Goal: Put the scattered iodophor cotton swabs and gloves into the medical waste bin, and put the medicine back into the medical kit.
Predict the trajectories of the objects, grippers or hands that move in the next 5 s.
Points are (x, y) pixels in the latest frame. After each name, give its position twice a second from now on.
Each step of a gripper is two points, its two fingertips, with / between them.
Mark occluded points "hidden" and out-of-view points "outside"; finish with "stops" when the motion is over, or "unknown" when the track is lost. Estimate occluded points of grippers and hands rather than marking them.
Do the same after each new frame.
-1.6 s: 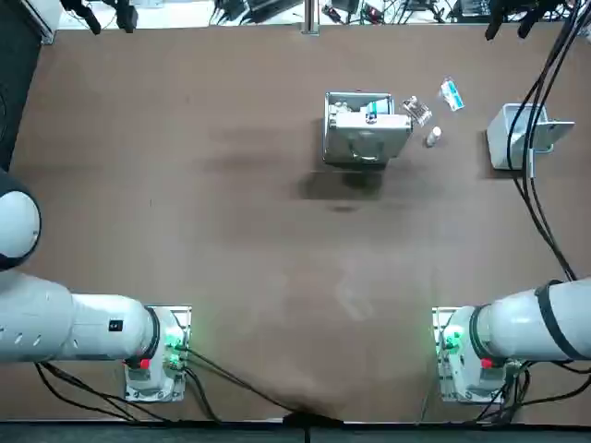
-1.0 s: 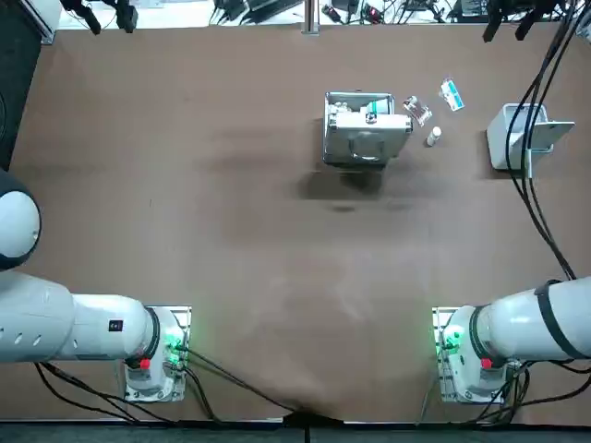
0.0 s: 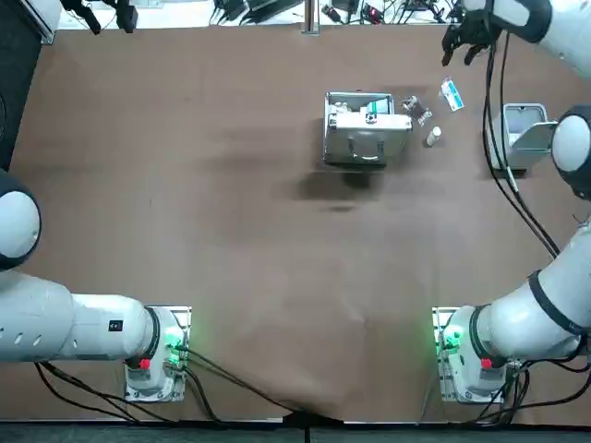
blue and white packet: (452, 94) (452, 94) (452, 94) (452, 94) (452, 94) (452, 95) (454, 95) (464, 85) (496, 79) (533, 82) (529, 111)
right gripper: (444, 65)/(466, 64) (441, 73)/(463, 72) (439, 81)/(460, 80) (437, 89)/(458, 87) (438, 93)/(457, 92) (443, 94)/(454, 92) (446, 92)/(452, 91) (453, 80)/(459, 79) (481, 73)/(487, 73) (513, 77)/(520, 78) (513, 105)/(520, 106)

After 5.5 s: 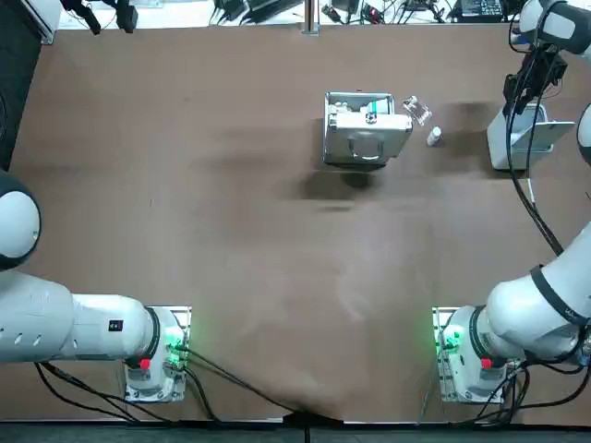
clear packet of iodophor swabs: (417, 111) (417, 111) (417, 111) (417, 111) (417, 111) (417, 111) (418, 111) (418, 111) (424, 105) (452, 89) (498, 83)
right gripper: (506, 114)/(521, 113) (495, 86)/(518, 83) (451, 83)/(472, 78) (428, 91)/(441, 82) (416, 98)/(424, 89) (405, 108)/(413, 98) (406, 111)/(412, 102) (407, 106)/(412, 102) (414, 97)/(417, 94) (441, 79)/(445, 77) (486, 73)/(489, 71)

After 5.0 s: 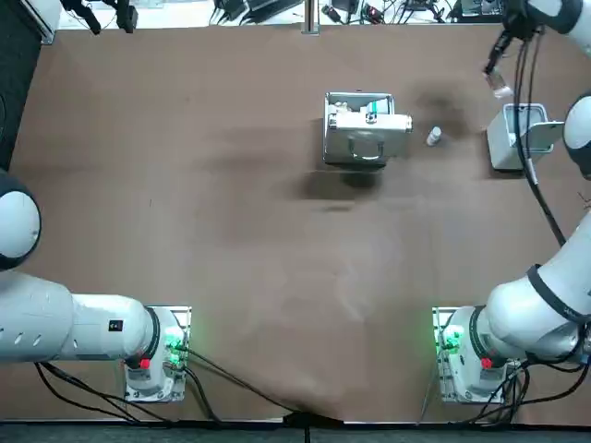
clear packet of iodophor swabs: (498, 83) (510, 104) (522, 126) hidden hidden hidden hidden hidden hidden hidden hidden
right gripper: (486, 73)/(489, 71) (504, 96)/(508, 92) (522, 119)/(527, 114) (522, 105)/(529, 96) (483, 87)/(495, 74) (438, 94)/(457, 84) (417, 110)/(438, 104) (415, 124)/(436, 119) (419, 131)/(441, 125) (423, 134)/(441, 129) (426, 137)/(441, 133)

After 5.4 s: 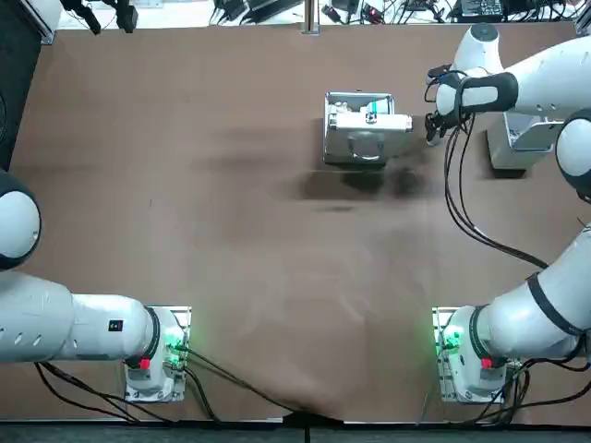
small white medicine bottle: (434, 137) (418, 115) (402, 94) (387, 91) (373, 98) (359, 104) stops
right gripper: (429, 139)/(441, 136) (414, 116)/(426, 114) (398, 93)/(411, 92) (383, 90)/(396, 90) (368, 98)/(381, 98) (353, 106)/(366, 106) (362, 89)/(379, 88) (376, 66)/(398, 65) (394, 45)/(421, 43) (437, 29)/(467, 24) (468, 22)/(499, 16)

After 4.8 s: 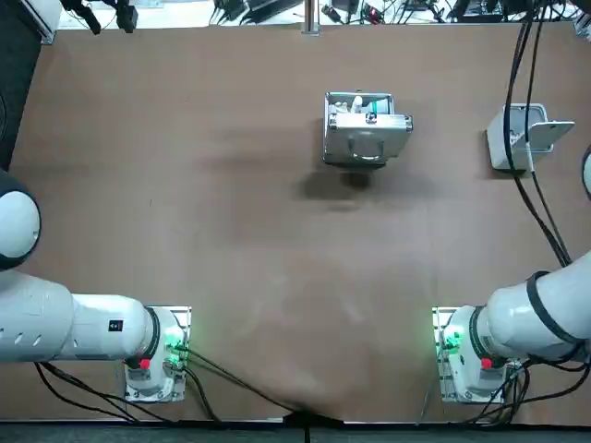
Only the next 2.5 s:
right gripper: (459, 20)/(489, 14) (477, 24)/(508, 18) (494, 28)/(527, 23) (509, 31)/(542, 27) stops

